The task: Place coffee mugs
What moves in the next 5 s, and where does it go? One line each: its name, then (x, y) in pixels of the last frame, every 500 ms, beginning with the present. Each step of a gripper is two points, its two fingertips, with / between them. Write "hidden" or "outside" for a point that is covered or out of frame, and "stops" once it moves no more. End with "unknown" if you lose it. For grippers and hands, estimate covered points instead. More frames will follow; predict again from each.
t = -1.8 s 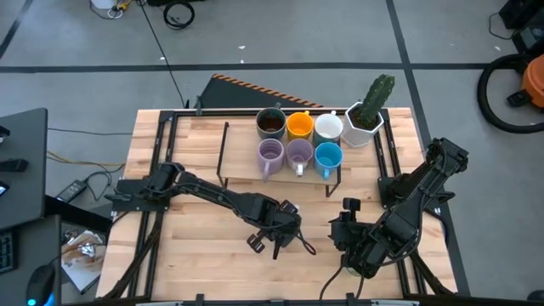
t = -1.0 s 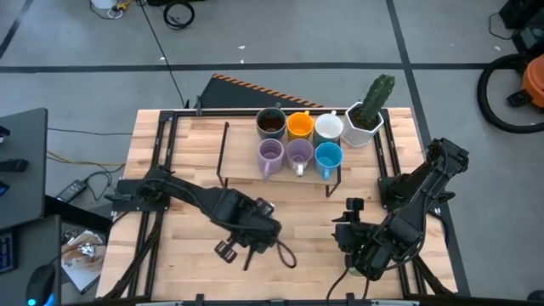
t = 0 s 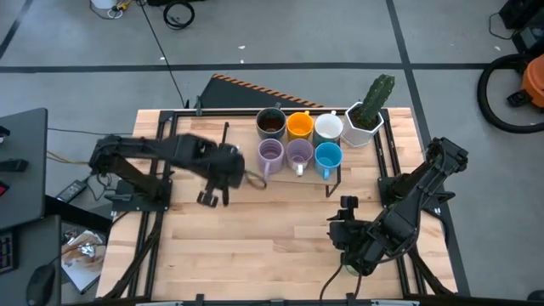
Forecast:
white patterned mug: (230, 159) (234, 138) (237, 128) (239, 127) (239, 127) (239, 128) (239, 128) (239, 128) hidden (239, 128) (239, 128)
robot's left gripper: (229, 182)/(229, 184) (232, 150)/(232, 151) (235, 138)/(234, 139) (236, 135)/(235, 137) (237, 136)/(235, 139) (241, 138)/(240, 141) (244, 133)/(241, 141) (247, 124)/(245, 134) (265, 142)/(263, 151) (265, 175)/(264, 183) (255, 214)/(254, 222)
robot's right gripper: (328, 232)/(329, 220) (326, 227)/(325, 215) (322, 209)/(321, 200) (321, 205)/(320, 195) (321, 205)/(320, 196) (321, 205)/(320, 196) (321, 205)/(321, 195) (329, 193)/(329, 184) (332, 197)/(332, 187) (335, 218)/(333, 209) (346, 238)/(342, 227)

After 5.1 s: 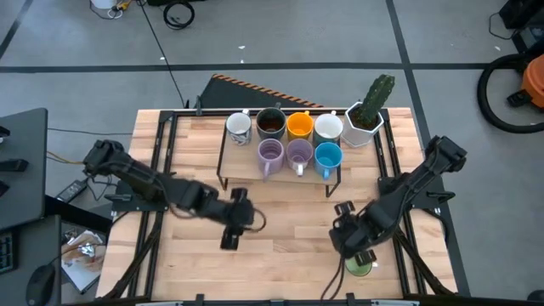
green mug: (358, 262) hidden hidden (321, 241) (315, 235) (314, 233) (314, 233) (314, 233) (309, 233) (302, 234) (294, 234)
robot's left gripper: (254, 220)/(253, 228) (250, 237)/(249, 245) (244, 248)/(243, 256) (252, 231)/(250, 239) (246, 227)/(245, 235) (248, 228)/(246, 236) (257, 226)/(256, 234) (266, 226)/(265, 233) (273, 230)/(273, 241) stops
robot's right gripper: (349, 244)/(344, 232) (352, 255)/(347, 244) (348, 250)/(346, 248) (327, 232)/(327, 232) (318, 224)/(319, 222) (313, 223)/(316, 215) (314, 215)/(316, 200) (334, 224)/(335, 210) (331, 235)/(331, 221) (319, 243)/(319, 229) (304, 244)/(305, 231)

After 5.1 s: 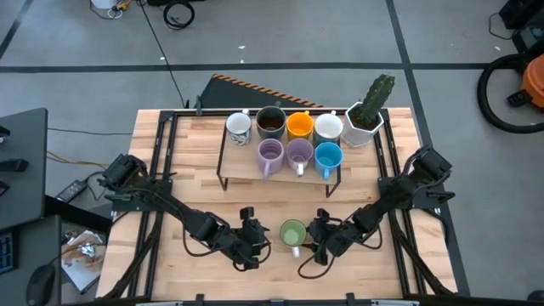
green mug: (292, 235) (283, 232) (278, 230) (278, 230) (278, 230) (280, 230) (283, 229) hidden hidden hidden hidden
robot's left gripper: (270, 231)/(271, 243) (266, 225)/(268, 237) (272, 231)/(274, 243) (280, 234)/(282, 244) (282, 232)/(285, 243) (282, 231)/(286, 240) (287, 233)/(290, 243) (281, 240)/(282, 244) (267, 246)/(267, 248) (241, 244)/(241, 245) (229, 226)/(230, 228)
robot's right gripper: (302, 244)/(303, 231) (291, 240)/(293, 227) (288, 240)/(290, 227) (289, 242)/(292, 228) (299, 242)/(301, 229) (315, 228)/(315, 215) (320, 234)/(319, 220) (319, 233)/(319, 219) (320, 235)/(320, 221) stops

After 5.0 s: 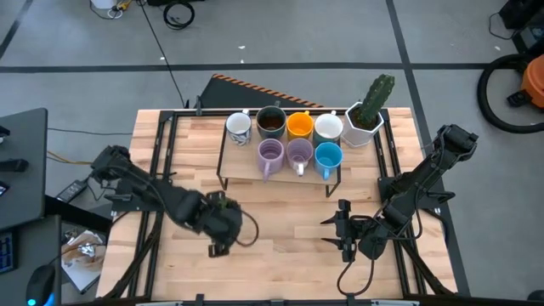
robot's left gripper: (229, 226)/(230, 228) (240, 193)/(241, 194) (239, 177)/(240, 179) (242, 168)/(242, 170) (244, 164)/(245, 169) (243, 163)/(245, 173) (246, 155)/(247, 166) (237, 158)/(238, 169) (232, 168)/(232, 179) (228, 178)/(227, 188) (224, 177)/(224, 187)
robot's right gripper: (322, 238)/(321, 224) (321, 236)/(320, 222) (317, 232)/(318, 218) (315, 232)/(315, 218) (315, 232)/(315, 218) (315, 233)/(315, 219) (316, 235)/(315, 220) (334, 216)/(332, 203) (346, 197)/(345, 185) (353, 174)/(354, 163) (358, 174)/(358, 164)

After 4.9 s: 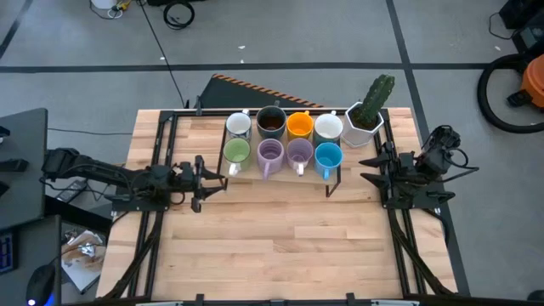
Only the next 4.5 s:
robot's right gripper: (360, 174)/(359, 163) (358, 180)/(356, 169) (352, 190)/(349, 180) stops

